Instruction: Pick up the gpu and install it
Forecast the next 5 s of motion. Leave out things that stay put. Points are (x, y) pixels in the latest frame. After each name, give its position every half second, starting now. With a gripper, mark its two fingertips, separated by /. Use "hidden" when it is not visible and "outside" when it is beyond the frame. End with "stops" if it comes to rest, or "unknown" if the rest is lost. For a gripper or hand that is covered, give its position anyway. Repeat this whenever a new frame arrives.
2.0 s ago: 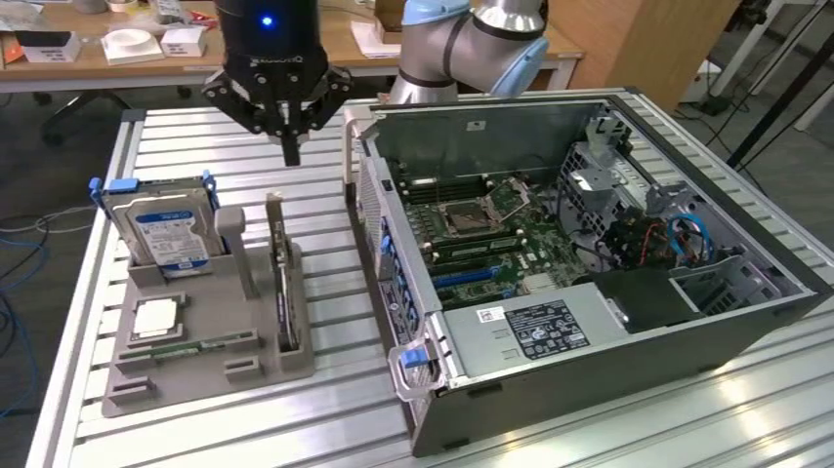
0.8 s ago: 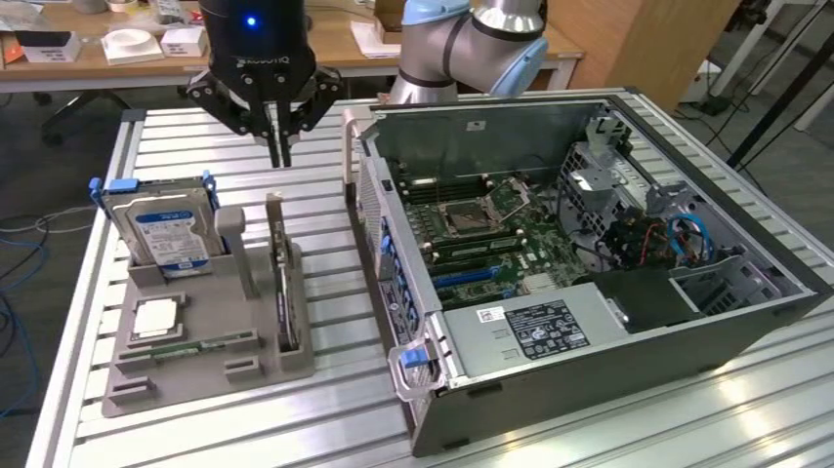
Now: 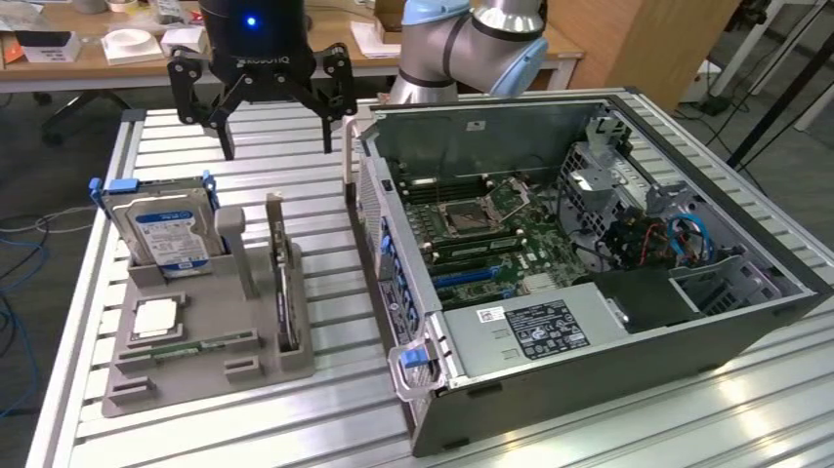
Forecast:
gripper: (324, 151)/(236, 156) (324, 151)/(236, 156) (324, 151)/(236, 156) (311, 158)/(252, 162) (301, 161)/(264, 164) (283, 163)/(283, 163) (283, 163)/(283, 163) (283, 163)/(283, 163) (283, 163)/(283, 163) (287, 163)/(279, 164) (292, 163)/(274, 164)

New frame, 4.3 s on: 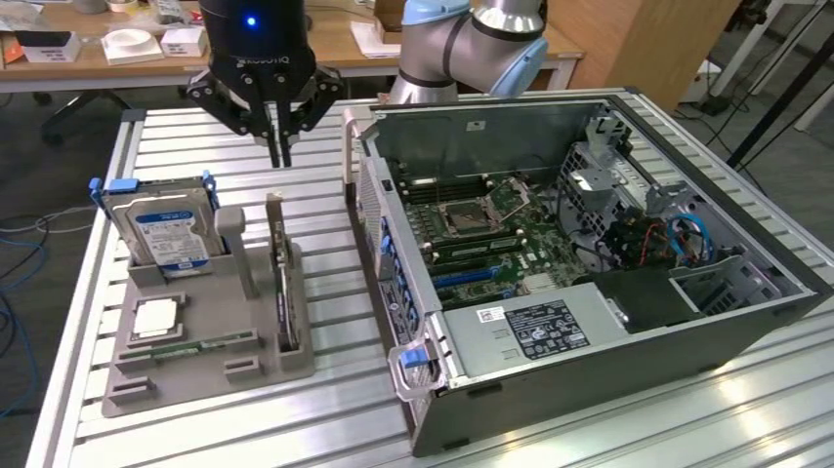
gripper: (285, 163)/(280, 164) (290, 163)/(275, 164) (299, 162)/(266, 164) (305, 160)/(260, 163) (305, 160)/(260, 163) (305, 161)/(260, 164) (306, 163)/(260, 166) (306, 167)/(260, 170) (306, 173)/(260, 176) (306, 179)/(260, 182) (306, 185)/(260, 189)

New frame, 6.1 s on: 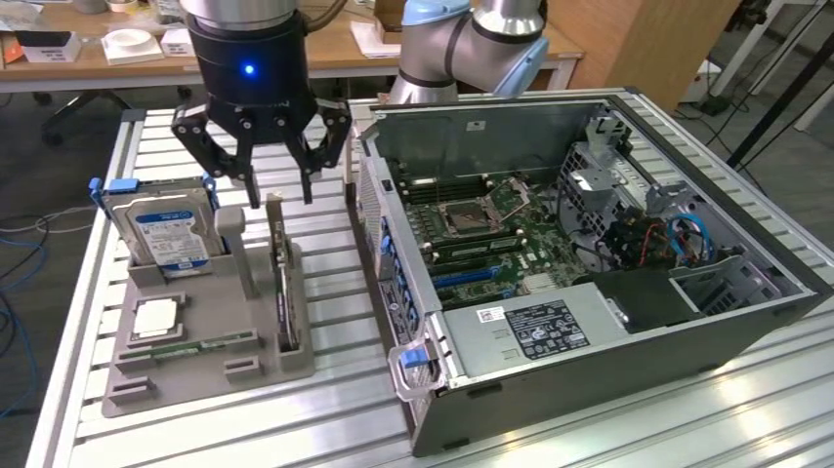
gripper: (306, 199)/(259, 203) (307, 205)/(259, 210) (307, 212)/(259, 216) (307, 217)/(259, 222) (307, 222)/(258, 227) (307, 223)/(258, 228) (307, 224)/(258, 229) (306, 228)/(258, 233) (306, 233)/(258, 238) stops

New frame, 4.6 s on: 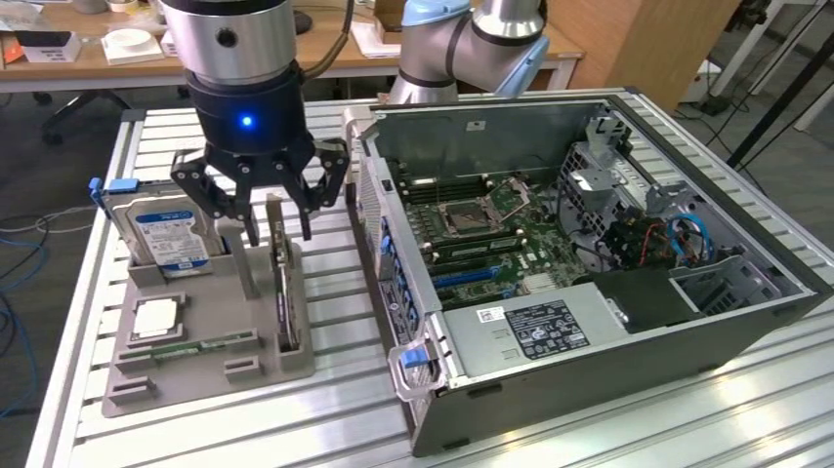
gripper: (305, 236)/(258, 241) (305, 237)/(258, 242) (305, 237)/(259, 242) (306, 238)/(259, 243) (306, 239)/(259, 244) (306, 240)/(259, 245) (306, 241)/(259, 246) (306, 242)/(260, 247) (306, 244)/(260, 249) (305, 250)/(260, 255) (304, 256)/(259, 261)

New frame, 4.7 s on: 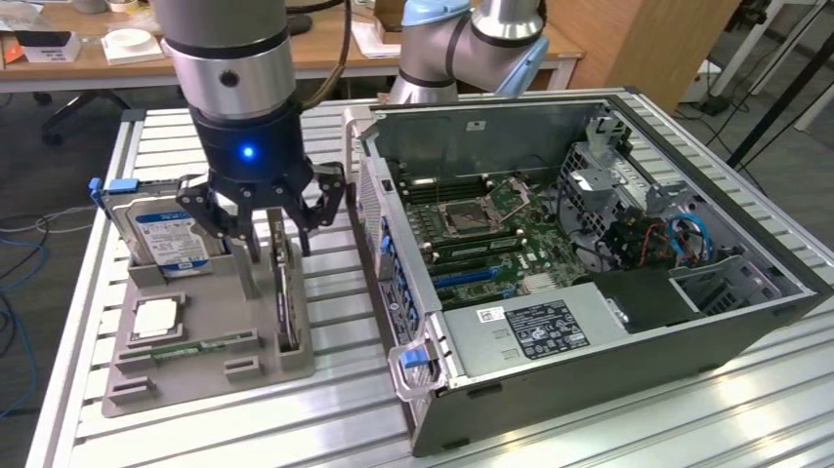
gripper: (305, 252)/(260, 257) (304, 258)/(259, 263) (304, 262)/(260, 268) (302, 268)/(259, 274) (302, 272)/(259, 279) (302, 276)/(260, 284) (302, 281)/(261, 289) stops

